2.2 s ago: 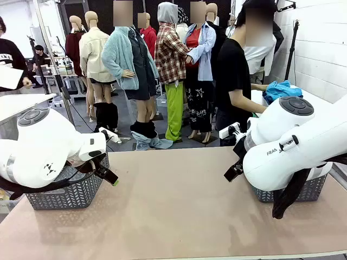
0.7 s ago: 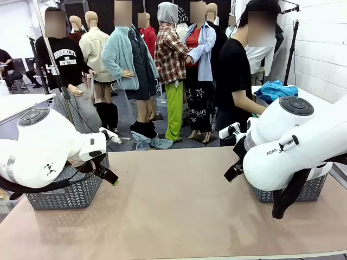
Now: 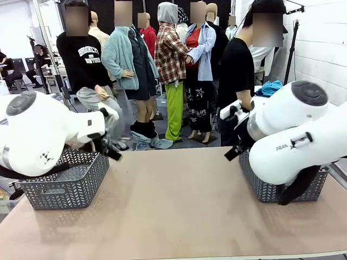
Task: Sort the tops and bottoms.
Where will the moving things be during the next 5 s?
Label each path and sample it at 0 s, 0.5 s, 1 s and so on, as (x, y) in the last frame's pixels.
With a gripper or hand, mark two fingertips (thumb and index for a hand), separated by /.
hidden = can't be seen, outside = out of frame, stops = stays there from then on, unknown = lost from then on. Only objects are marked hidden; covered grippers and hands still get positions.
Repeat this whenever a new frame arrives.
white perforated plastic basket: (275, 104) (277, 105) (278, 105) (278, 105) (268, 104) (261, 103) (254, 99) (231, 98) (206, 101) (192, 110) (184, 121)
turquoise shirt: (278, 90) (279, 90) (280, 90) (280, 90) (270, 90) (265, 88) (262, 86) (238, 85) (212, 88) (198, 97) (192, 107)
medium blue garment: (279, 97) (280, 97) (280, 97) (280, 97) (272, 97) (266, 96) (262, 93) (236, 93) (209, 96) (195, 105) (188, 117)
navy garment: (275, 103) (277, 104) (278, 104) (278, 104) (268, 103) (261, 102) (255, 99) (231, 99) (207, 102) (192, 112) (185, 123)
hand on the left: (283, 107)/(289, 110) (285, 107)/(290, 110) (285, 106)/(290, 109) (286, 106)/(292, 109) (274, 105)/(281, 107) (265, 101)/(269, 105) (257, 96)/(259, 101) (224, 95)/(226, 99) (187, 96)/(188, 102) (168, 102)/(166, 110) (158, 113)/(157, 120)
hand on the right: outside outside outside outside outside outside outside (233, 82)/(238, 86) (226, 87)/(229, 93) (222, 97)/(223, 106) (216, 108)/(217, 118)
passerby's left hand: (108, 96)/(105, 100) (106, 119)/(104, 125) (59, 140)/(54, 146) outside outside outside outside outside outside outside outside
passerby's right hand: (114, 92)/(117, 96) outside (114, 113)/(116, 119) outside outside outside outside outside outside outside outside
robot's left gripper: (120, 158)/(103, 147) (88, 117)/(67, 107) (19, 127)/outside outside outside stops
robot's right gripper: (246, 142)/(228, 156) (287, 99)/(263, 110) outside/(334, 104) outside stops

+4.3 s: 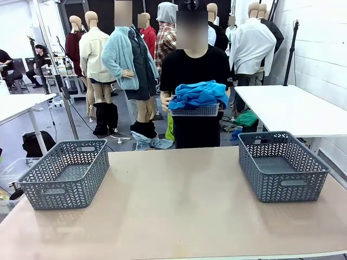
white perforated plastic basket: (195, 106) (187, 117) (179, 127) (173, 136) (170, 143) (170, 163) (169, 161) (169, 126) (171, 117) (172, 116) (174, 120)
turquoise shirt: (201, 93) (194, 103) (188, 113) (182, 127) (178, 175) (177, 197) stops
medium blue garment: (197, 100) (191, 112) (184, 124) (178, 140) (182, 152) (185, 174) (185, 179) stops
navy garment: (195, 107) (188, 119) (180, 130) hidden (170, 146) (169, 158) (168, 157) stops
hand on the left: (172, 98)/(170, 106) (162, 109)/(160, 116) (153, 119)/(151, 127) (144, 130)/(144, 139) (136, 148)/(142, 159) (133, 161)/(133, 171) (138, 149)/(132, 160) (140, 130)/(140, 139) (142, 117)/(141, 126) (144, 107)/(139, 115) (145, 108)/(140, 117)
hand on the right: (224, 92)/(226, 101) (218, 104)/(219, 113) (212, 115)/(213, 126) (206, 127)/(206, 138) (205, 143)/(205, 154) (207, 158)/(210, 168) (203, 146)/(208, 160) (206, 120)/(210, 133) (204, 109)/(209, 120) (201, 103)/(207, 112) (201, 105)/(208, 114)

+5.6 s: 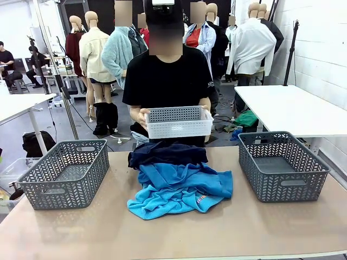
white perforated plastic basket: (178, 122) (207, 113) (227, 104) (242, 99) (267, 98) (281, 99) stops
hand on the left: (149, 111)/(146, 121) (183, 105)/(190, 114) (217, 98)/(229, 104) (250, 94)/(262, 97) (281, 93)/(291, 97) (297, 96)/(304, 100) (287, 102)/(292, 106) (278, 108)/(280, 111) (254, 118)/(254, 121) (207, 136)/(206, 139) (187, 142)/(185, 146)
hand on the right: (202, 107)/(209, 116) (217, 98)/(225, 104) (226, 90)/(235, 95) (233, 86)/(242, 90) (260, 86)/(265, 87) (273, 88)/(281, 90) (276, 85)/(283, 87) (280, 82)/(284, 84) (271, 91)/(274, 93) (243, 118)/(247, 120) (232, 134)/(236, 136)

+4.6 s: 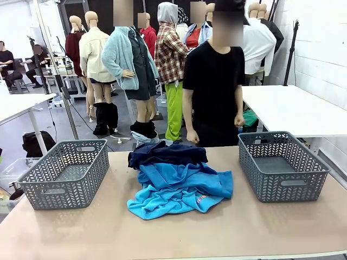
hand on the left: (198, 140)/(196, 143) (184, 142)/(182, 146) (170, 145)/(169, 149) (158, 147)/(156, 152) (149, 149)/(147, 154) (147, 149)/(145, 155) (149, 149)/(147, 154) stops
hand on the right: (237, 124)/(241, 126) (231, 136)/(234, 139) (225, 148)/(228, 153) (220, 149)/(223, 154) (212, 149)/(214, 154) stops
robot's left gripper: outside outside outside outside outside (18, 139)/outside (82, 131)/(69, 115) (77, 127)/(63, 112) (109, 136)/(100, 121) (136, 153)/(135, 140) (136, 157)/(137, 144)

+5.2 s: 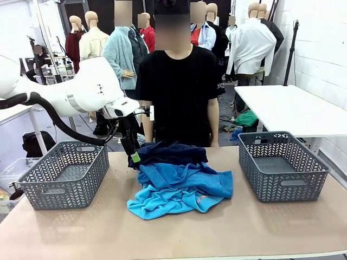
navy garment: (168, 155) (168, 155) (167, 155) (166, 155) (160, 144) (156, 107) (149, 88) (150, 87) (157, 87) (165, 87) (173, 87)
hand on the right: (211, 147)/(214, 152) (211, 147)/(214, 152) (212, 147)/(214, 152) (212, 147)/(215, 152) (212, 147)/(215, 152) (212, 147)/(215, 152) (212, 147)/(215, 152) (220, 142)/(224, 148) (233, 134)/(238, 142) (247, 126)/(253, 135) (260, 118)/(267, 128)
robot's left gripper: (137, 160)/(138, 148) (138, 165)/(139, 154) (139, 162)/(140, 158) (140, 156)/(140, 156) (138, 126)/(138, 126) (128, 39)/(128, 39) outside outside outside outside outside

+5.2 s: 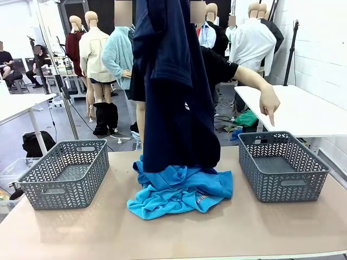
navy garment: (176, 87) (175, 86) (175, 85) (172, 83) (162, 79) (277, 84) (327, 84) (283, 90) (266, 94) (269, 98) (272, 101)
hand on the left: (147, 153)/(145, 159) (144, 154)/(142, 160) (141, 156)/(139, 161) (140, 156)/(138, 161) (149, 153)/(147, 158) stops
hand on the right: (266, 114)/(273, 126) (262, 114)/(270, 125) (259, 114)/(266, 125) (257, 114)/(264, 125) (260, 113)/(265, 125) outside (263, 113)/(268, 124) outside outside outside outside

